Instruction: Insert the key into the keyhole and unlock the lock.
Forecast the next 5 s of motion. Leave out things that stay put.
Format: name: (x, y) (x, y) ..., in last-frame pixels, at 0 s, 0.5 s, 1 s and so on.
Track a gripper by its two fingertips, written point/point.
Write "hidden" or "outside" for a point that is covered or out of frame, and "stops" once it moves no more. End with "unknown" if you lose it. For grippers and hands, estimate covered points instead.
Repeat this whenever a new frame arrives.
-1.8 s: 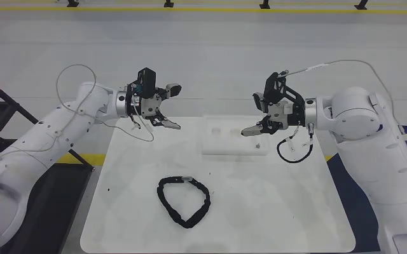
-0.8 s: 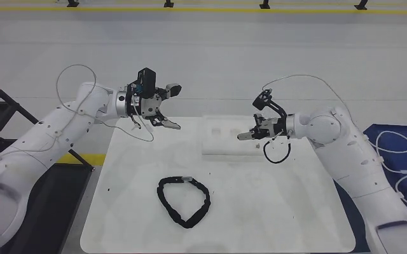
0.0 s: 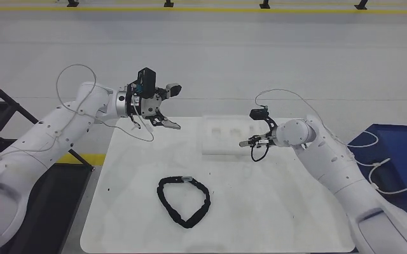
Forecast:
robot's left gripper: (180, 86)/(180, 129) (180, 86)/(180, 129) (180, 86)/(180, 129) (180, 86)/(180, 129) (180, 86)/(180, 129) (180, 86)/(180, 129) (180, 86)/(180, 129) (180, 86)/(180, 129) (180, 86)/(180, 129) (180, 86)/(180, 129) (182, 96)/(182, 136)
robot's right gripper: (239, 145)/(264, 142) (241, 147)/(265, 143) (250, 146)/(261, 145) (253, 148)/(259, 148) (257, 147)/(258, 147) (261, 142)/(261, 142) (256, 136)/(256, 136) (253, 141)/(253, 140) (252, 144)/(253, 143) (253, 138)/(253, 138) (253, 138)/(253, 138)

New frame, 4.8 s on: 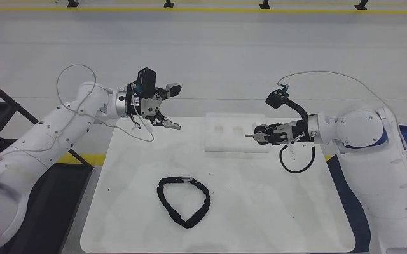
small metal key: (253, 136) (253, 136) (253, 136) (253, 136) (253, 136) (253, 136) (253, 136) (253, 136) (253, 136) (251, 146) (249, 168)
black chain lock: (184, 200) (184, 200) (184, 200) (184, 200) (184, 200) (184, 200) (184, 200) (184, 200) (186, 199) (192, 196) (213, 185)
robot's left gripper: (180, 86)/(180, 129) (181, 117)/(182, 153) (185, 148)/(182, 182) (185, 159)/(179, 193) (185, 160)/(180, 193) (186, 163)/(179, 197) (187, 166)/(181, 194) (188, 174)/(186, 186) (193, 176)/(192, 177) (203, 171)/(203, 172) (226, 168)/(226, 169)
robot's right gripper: (253, 138)/(253, 138) (253, 138)/(253, 138) (253, 138)/(253, 138) (253, 138)/(253, 138) (253, 138)/(253, 138) (253, 138)/(253, 138) (253, 138)/(253, 138) (253, 138)/(253, 138) (253, 138)/(253, 138) (250, 148)/(251, 148) (248, 172)/(249, 172)

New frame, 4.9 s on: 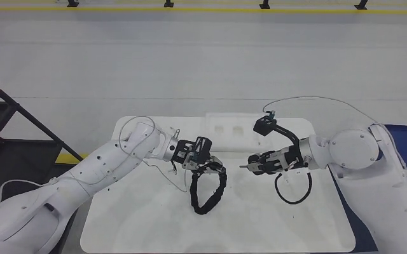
small metal key: (247, 166) (258, 174) (256, 176) (259, 174) (258, 175) (258, 173) (258, 171) (258, 170) (257, 168) stops
black chain lock: (209, 187) (229, 177) (229, 181) (234, 180) (238, 178) (239, 179) (238, 178) (240, 180) stops
robot's left gripper: (222, 169)/(221, 170) (242, 167)/(242, 168) (245, 168)/(244, 169) (248, 168)/(247, 169) (251, 166)/(251, 167) stops
robot's right gripper: (247, 169)/(247, 168) (257, 177)/(257, 176) (257, 177)/(257, 176) (258, 179)/(258, 178) (258, 177)/(259, 177) (258, 175)/(258, 174) (257, 173)/(258, 173) (258, 171)/(259, 171) (256, 168)/(257, 168) stops

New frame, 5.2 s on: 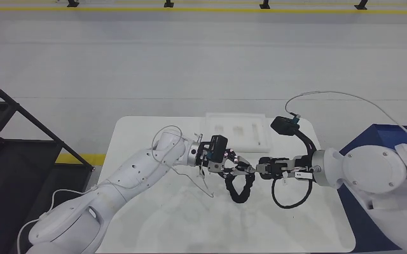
small metal key: (256, 168) (256, 166) (255, 166) (254, 164) (254, 163) (252, 163) (251, 162) (250, 162) (247, 161) stops
robot's left gripper: (251, 168)/(251, 170) (251, 167)/(250, 169) (251, 167)/(251, 169) (252, 167)/(252, 169) (251, 167)/(251, 168) (251, 167)/(251, 168) (251, 167)/(250, 168) (251, 167)/(251, 168) (251, 167)/(250, 169) (243, 163)/(242, 164) (238, 160)/(238, 162)
robot's right gripper: (255, 169)/(256, 169) (256, 165)/(256, 165) (255, 164)/(255, 164) (254, 163)/(254, 163) (253, 162)/(254, 162) (253, 162)/(253, 162) (252, 162)/(252, 162) (251, 162)/(252, 162) (244, 161)/(255, 160) (238, 169)/(270, 157) (248, 192)/(269, 163)

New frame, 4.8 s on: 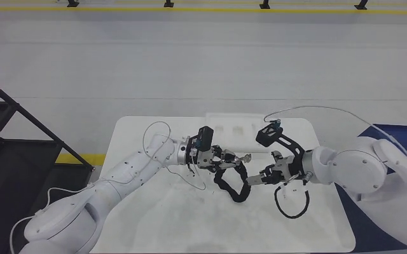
small metal key: (244, 159) (247, 159) (249, 159) (250, 158) hidden hidden hidden hidden hidden (243, 167) (243, 165)
robot's left gripper: (237, 160)/(237, 162) (240, 162)/(240, 163) (241, 161)/(240, 162) (242, 160)/(242, 161) (245, 162)/(244, 163) (241, 168)/(240, 169) (240, 169)/(240, 170) (239, 170)/(239, 171) (241, 173)/(241, 174) stops
robot's right gripper: (246, 184)/(272, 161) (248, 193)/(268, 163) (243, 187)/(262, 149) (234, 197)/(251, 154) (234, 194)/(251, 153) (248, 191)/(257, 143) (243, 178)/(247, 154) (241, 171)/(242, 162) (242, 168)/(244, 161) (240, 169)/(244, 163) (240, 165)/(244, 161)

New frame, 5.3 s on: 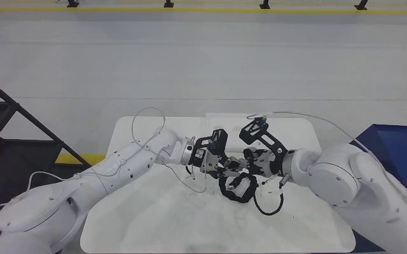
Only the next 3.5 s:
small metal key: (242, 163) (230, 165) (218, 169) (220, 174) stops
black chain lock: (237, 182) (229, 182) (220, 183) stops
robot's left gripper: (241, 171)/(241, 172) (226, 170)/(226, 171) (205, 171)/(205, 172) (206, 149)/(205, 178) (200, 111)/(201, 149) (183, 87)/(187, 124) (179, 80)/(183, 119) (179, 80)/(183, 119)
robot's right gripper: (238, 163)/(244, 158) (232, 173)/(258, 142) (231, 183)/(250, 150) (232, 182)/(246, 147) (238, 158)/(248, 127) (244, 125)/(252, 95) (246, 104)/(259, 76) (246, 104)/(258, 77)

